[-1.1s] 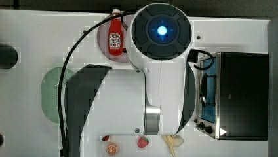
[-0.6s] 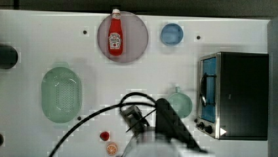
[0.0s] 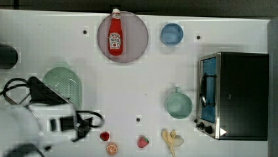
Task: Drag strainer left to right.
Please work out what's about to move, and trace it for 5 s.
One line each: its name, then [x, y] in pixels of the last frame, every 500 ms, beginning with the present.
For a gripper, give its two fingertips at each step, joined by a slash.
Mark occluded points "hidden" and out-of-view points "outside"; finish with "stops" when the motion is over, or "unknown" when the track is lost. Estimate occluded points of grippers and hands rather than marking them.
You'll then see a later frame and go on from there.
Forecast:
green oval strainer: [62, 94] [62, 94] [62, 94] [62, 94] [62, 95] [69, 96] [79, 94] [98, 96] [118, 96] [135, 97] [143, 97]
gripper: [85, 121]/[61, 102] [58, 119]/[43, 100] [61, 115]/[56, 95] [70, 112]/[68, 93] [75, 112]/[74, 94] [80, 109]/[79, 92] [94, 104]/[95, 86] [111, 106]/[112, 89] [131, 106]/[133, 88] [147, 105]/[148, 88] [156, 105]/[158, 89]

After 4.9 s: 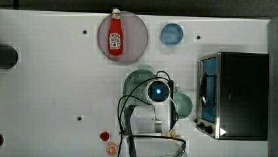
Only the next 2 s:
gripper: [154, 106]/[156, 88] [155, 108]/[154, 90] [157, 104]/[150, 83] [172, 117]/[156, 88] [170, 125]/[150, 95]

